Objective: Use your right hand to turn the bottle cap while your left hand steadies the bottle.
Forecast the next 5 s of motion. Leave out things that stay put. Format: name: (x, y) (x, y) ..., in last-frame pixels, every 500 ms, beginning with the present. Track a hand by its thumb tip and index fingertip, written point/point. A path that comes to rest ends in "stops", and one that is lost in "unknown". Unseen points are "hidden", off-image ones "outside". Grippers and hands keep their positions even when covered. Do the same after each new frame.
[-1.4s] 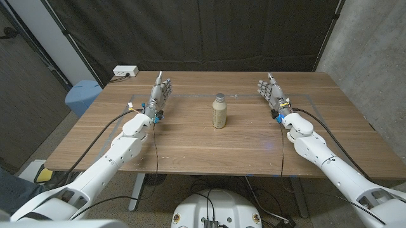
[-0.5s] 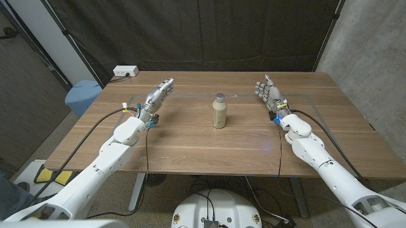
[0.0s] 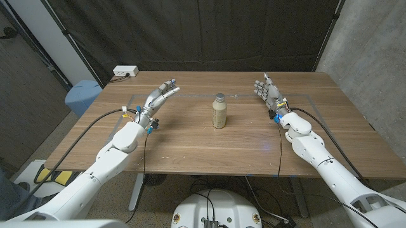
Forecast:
left robot hand: (180, 89)/(175, 80) (189, 97)/(184, 85) (198, 105)/(192, 90) (207, 113)/(200, 94) (211, 115)/(206, 96) (215, 117)/(212, 98) (218, 116)/(216, 98) (221, 116)/(218, 99) (222, 115)/(219, 100) stops

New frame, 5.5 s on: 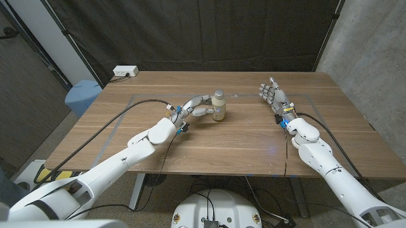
right robot hand: (270, 77)/(261, 85) (266, 74)/(260, 78) (260, 71)/(258, 70) (251, 69)/(253, 61) (242, 72)/(244, 59) (233, 76)/(235, 61) (227, 82)/(226, 66) (224, 87)/(220, 70) (223, 90)/(217, 74) (223, 91)/(216, 79) (223, 93)/(215, 83)

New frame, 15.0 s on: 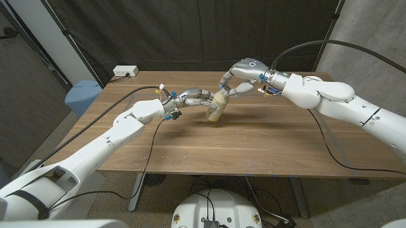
right robot hand: (227, 94)/(220, 87) (227, 94)/(219, 87) (227, 93)/(218, 86) (225, 91)/(216, 86) (226, 91)/(215, 84) (227, 90)/(215, 77) (229, 88)/(222, 74) (231, 89)/(225, 77) (232, 90)/(225, 81) (232, 90)/(226, 83) (233, 90)/(226, 84)

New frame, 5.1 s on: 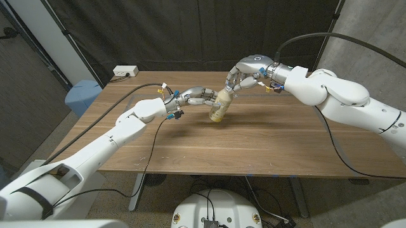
right robot hand: (233, 90)/(226, 84) (234, 89)/(228, 84) (235, 89)/(228, 83) (233, 88)/(227, 82) (233, 89)/(226, 83) (233, 90)/(225, 83) (232, 91)/(224, 84) (230, 91)/(221, 83) (227, 93)/(217, 82) (227, 96)/(214, 79) (228, 85)/(221, 66)

